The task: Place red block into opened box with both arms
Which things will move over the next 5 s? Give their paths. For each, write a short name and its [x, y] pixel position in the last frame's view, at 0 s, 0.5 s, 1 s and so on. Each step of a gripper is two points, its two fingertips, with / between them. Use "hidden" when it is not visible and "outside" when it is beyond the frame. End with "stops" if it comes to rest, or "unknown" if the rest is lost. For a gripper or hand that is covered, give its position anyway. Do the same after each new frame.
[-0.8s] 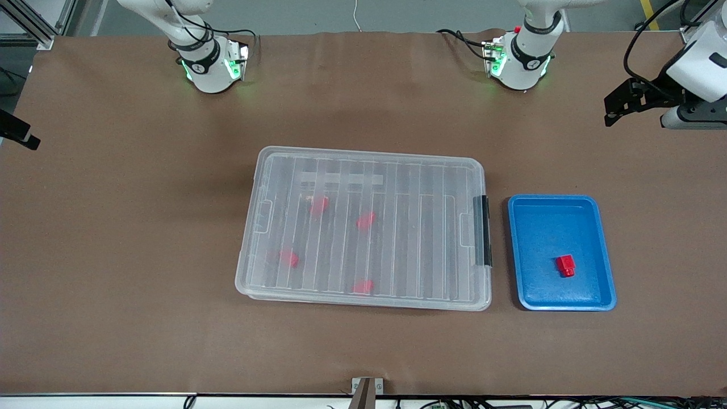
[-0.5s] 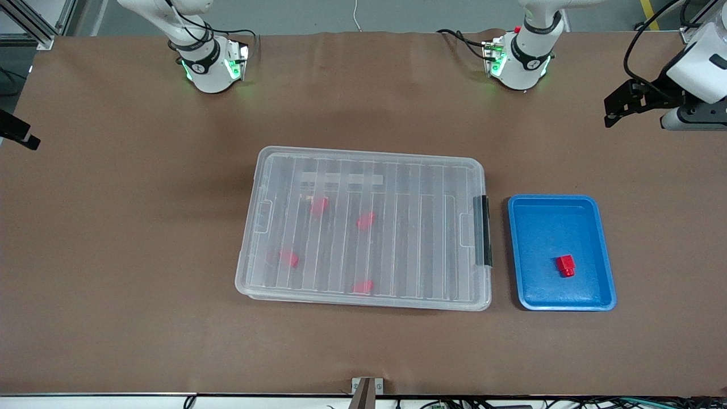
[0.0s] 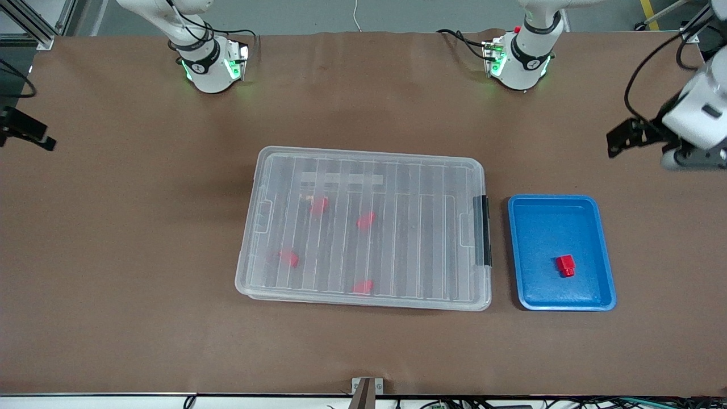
red block: [566, 266] [566, 267] [566, 267] [567, 268] [566, 265] [564, 261] [523, 241] hidden hidden hidden [424, 237]
clear plastic box lid: [365, 227] [364, 227] [363, 227] [362, 227] [329, 226] [294, 225] [272, 225] stops
robot's left gripper: [611, 152]/[661, 152] [597, 206]/[641, 206] [577, 250]/[612, 248] [556, 263]/[585, 261] [553, 268]/[569, 266] [560, 268]/[572, 267] [519, 238]/[533, 237] [436, 208]/[449, 207] [424, 226]/[436, 226] [416, 238]/[427, 238] [411, 246]/[441, 248]
robot's right gripper: [6, 143]/[52, 147] [158, 212]/[196, 212] [218, 228]/[252, 227] [216, 230]/[250, 229] [182, 229]/[217, 231] [145, 225]/[181, 230] [126, 225]/[162, 230] [116, 228]/[154, 233] [68, 203]/[109, 212] [32, 132]/[74, 142] [30, 134]/[71, 145]

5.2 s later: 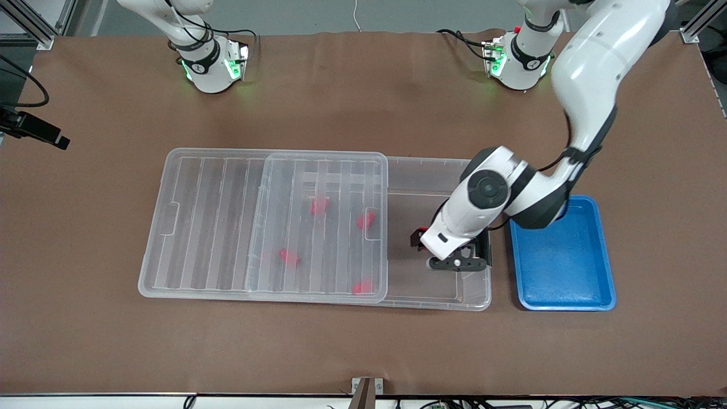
clear plastic box lid: [267, 225] [267, 225] [267, 225] [267, 225] [270, 225] [291, 226] [317, 227] [344, 227] stops
robot's left gripper: [420, 247]/[453, 248] [491, 237]/[532, 232] [562, 217]/[608, 207] [611, 191]/[660, 186] [626, 149]/[677, 148] [606, 114]/[656, 116] [604, 108]/[654, 110] [607, 109]/[657, 111] [607, 109]/[657, 111] [607, 110]/[657, 112] [608, 114]/[659, 117]
robot's right gripper: [25, 134]/[67, 145] [25, 135]/[67, 144] [18, 145]/[62, 150] [89, 209]/[100, 208] [147, 219]/[148, 219] [176, 219]/[176, 218] [221, 213]/[221, 213] [231, 215]/[232, 215] [110, 202]/[139, 201] [5, 138]/[50, 142] outside/[35, 139]

